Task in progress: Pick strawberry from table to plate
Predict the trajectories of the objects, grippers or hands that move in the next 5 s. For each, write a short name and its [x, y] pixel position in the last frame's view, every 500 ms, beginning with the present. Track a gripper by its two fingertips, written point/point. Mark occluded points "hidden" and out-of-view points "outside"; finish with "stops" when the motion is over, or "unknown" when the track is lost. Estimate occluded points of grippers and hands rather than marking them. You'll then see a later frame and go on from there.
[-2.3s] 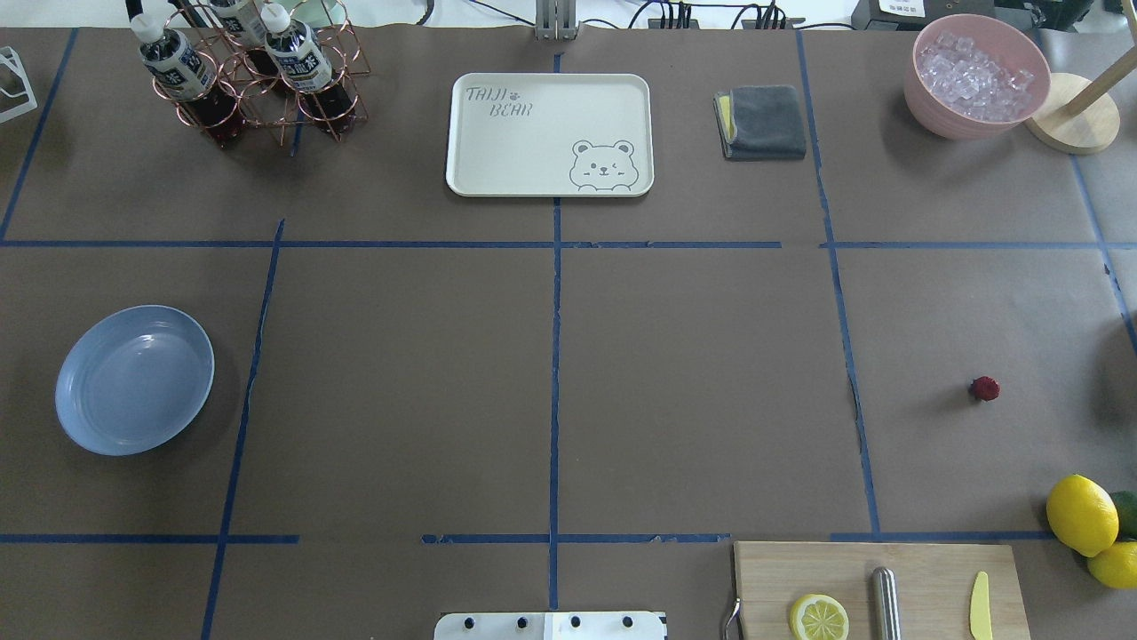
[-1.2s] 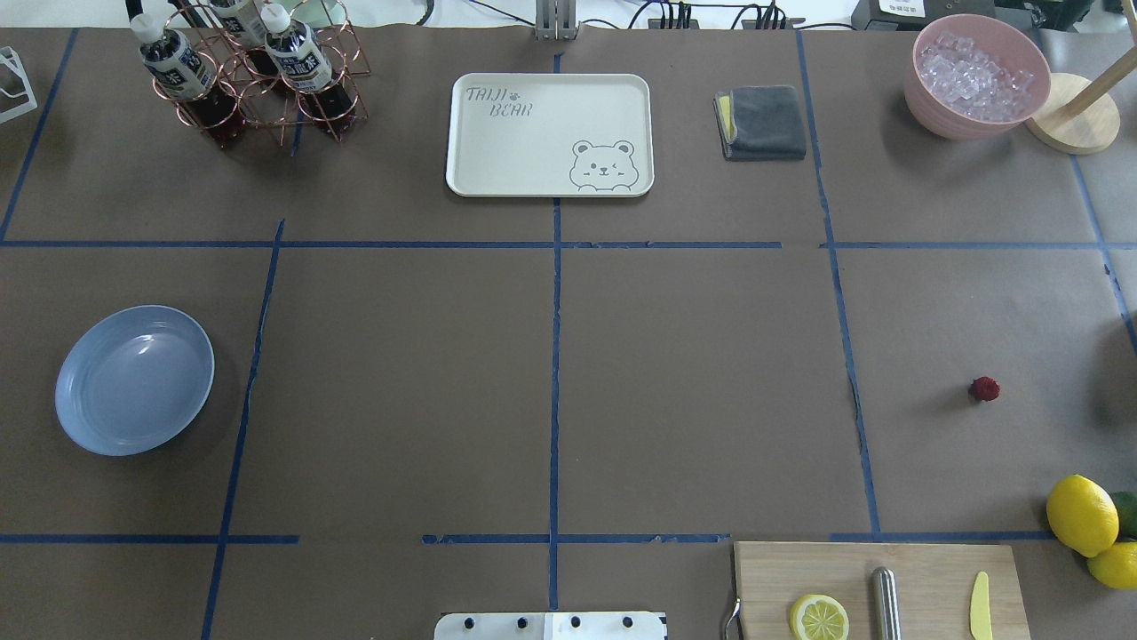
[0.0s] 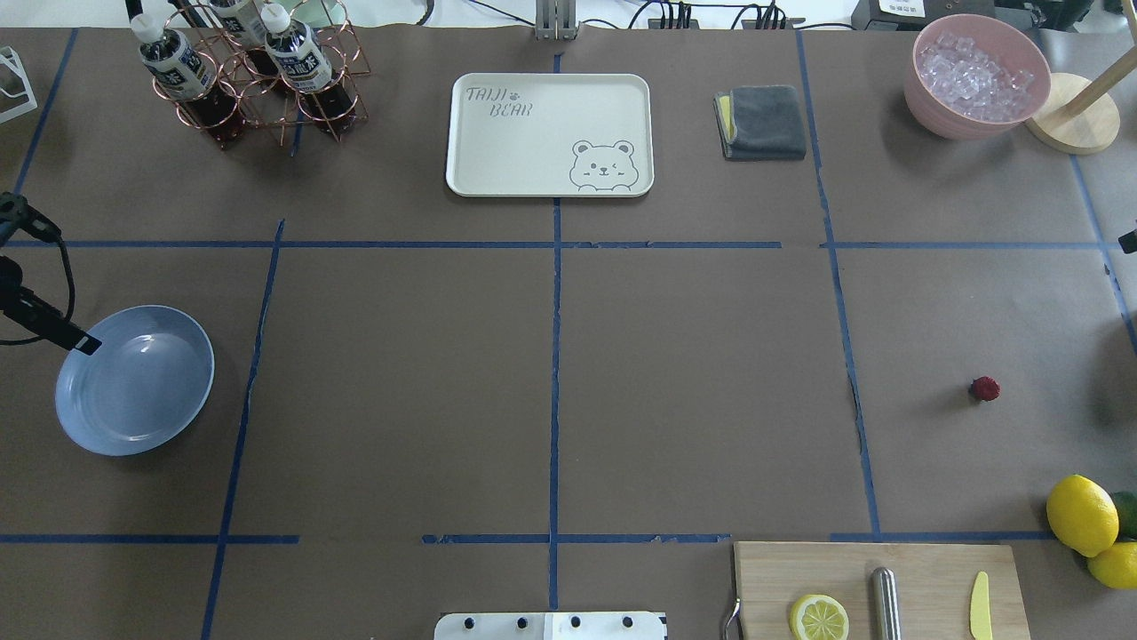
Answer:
blue plate: [135, 379] [135, 379] [135, 379] [135, 379] [170, 359] [241, 319] [374, 298] [448, 325] [522, 353] [558, 366] [558, 366]
robot's left gripper: [61, 322]/[96, 350] [74, 333]/[105, 358] [90, 346]/[101, 355] [91, 347]/[102, 356] [95, 349]/[102, 355] [141, 319]/[143, 321] [323, 299]/[326, 299] [476, 360]/[479, 360] [490, 370]/[493, 370] [488, 371]/[492, 371] [470, 364]/[508, 361]
robot's right gripper: [1125, 246]/outside [1116, 250]/outside [1096, 254]/outside [1094, 253]/outside [1094, 253]/outside [1092, 250]/outside [1087, 248]/outside [1087, 248]/outside [1087, 249]/outside [1085, 250]/outside [1046, 286]/[1101, 282]

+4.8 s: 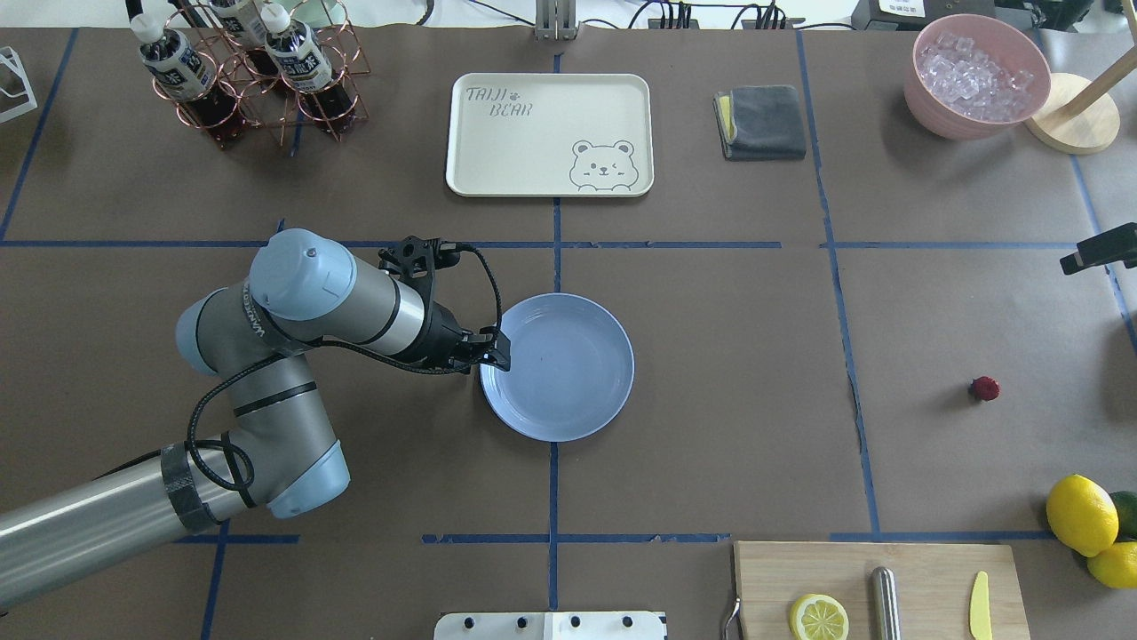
red strawberry: [984, 388] [984, 388] [984, 388] hidden hidden hidden [972, 382] [929, 361] hidden hidden hidden
robot's left gripper: [478, 368]/[504, 366] [470, 358]/[508, 355] [469, 355]/[507, 352] [466, 355]/[504, 351] [465, 355]/[504, 352] [465, 355]/[504, 352] [464, 355]/[505, 352] [445, 353]/[486, 349] [357, 320]/[397, 320] [287, 290]/[326, 295] [267, 283]/[306, 288]
robot's right gripper: [1064, 268]/[1120, 263] [1013, 314]/[1069, 315] [969, 359]/[1030, 363] [960, 383]/[1020, 385] [958, 393]/[1014, 393] [964, 391]/[1003, 391] [963, 385]/[985, 385] [920, 361]/[942, 362] [768, 320]/[790, 326] [626, 327]/[649, 335] [562, 335]/[584, 343]

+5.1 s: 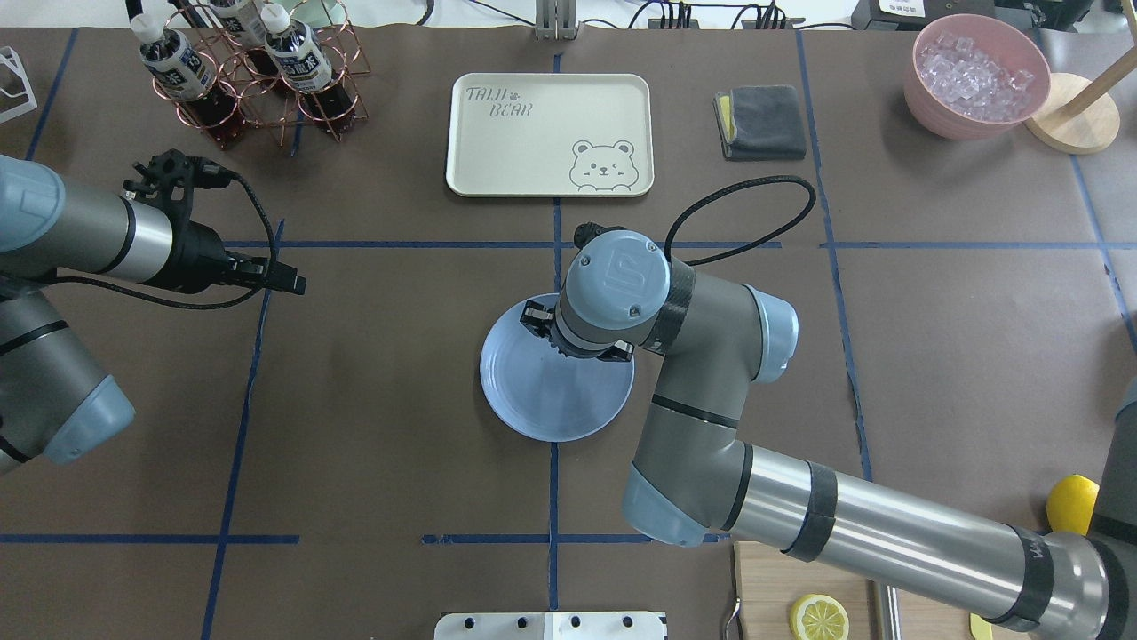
robot's left gripper: [265, 283]/[305, 288] [264, 283]/[304, 288] [263, 283]/[303, 288] [263, 283]/[303, 288] [267, 282]/[307, 287] [270, 278]/[311, 283] [169, 213]/[211, 229] outside/[25, 187] outside outside outside
robot's right gripper: [557, 340]/[578, 348] [544, 356]/[566, 364] [546, 361]/[567, 368] [535, 356]/[584, 373] [548, 321]/[611, 345] [694, 291]/[761, 312] [890, 261]/[960, 268] [1077, 249]/outside outside outside outside

